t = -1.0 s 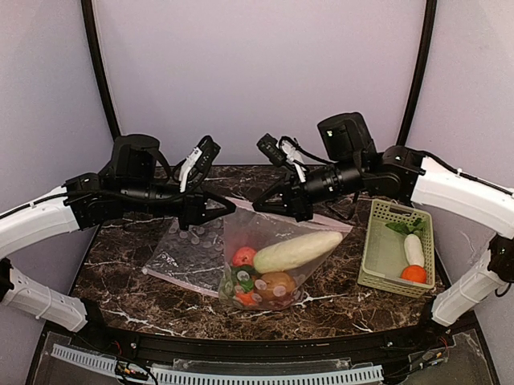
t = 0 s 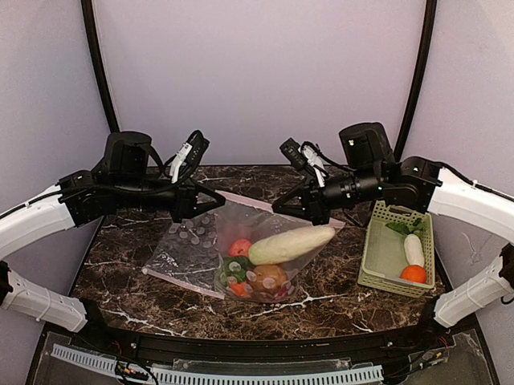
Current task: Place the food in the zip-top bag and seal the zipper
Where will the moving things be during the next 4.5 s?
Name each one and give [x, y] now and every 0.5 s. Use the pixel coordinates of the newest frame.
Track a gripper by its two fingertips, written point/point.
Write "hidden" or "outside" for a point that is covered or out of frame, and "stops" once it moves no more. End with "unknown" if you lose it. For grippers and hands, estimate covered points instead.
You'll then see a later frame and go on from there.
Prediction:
clear zip-top bag filled with toy food: [267, 248] [263, 245] [262, 242] [261, 240] [260, 238] [262, 236] [267, 232] stops
left gripper: [225, 199]/[225, 202] [221, 196]/[221, 200] [218, 195]/[218, 199] [216, 194]/[216, 198] [214, 192]/[214, 197] [218, 192]/[218, 197] [228, 192]/[227, 197] [217, 189]/[215, 193] [170, 187]/[167, 191] [143, 184]/[141, 189]
right gripper: [272, 205]/[273, 210] [284, 207]/[285, 211] [293, 206]/[294, 210] [306, 204]/[307, 208] [322, 203]/[322, 208] [324, 203]/[325, 207] [324, 200]/[325, 204] [323, 187]/[327, 192] [360, 184]/[366, 189] [387, 179]/[390, 185]

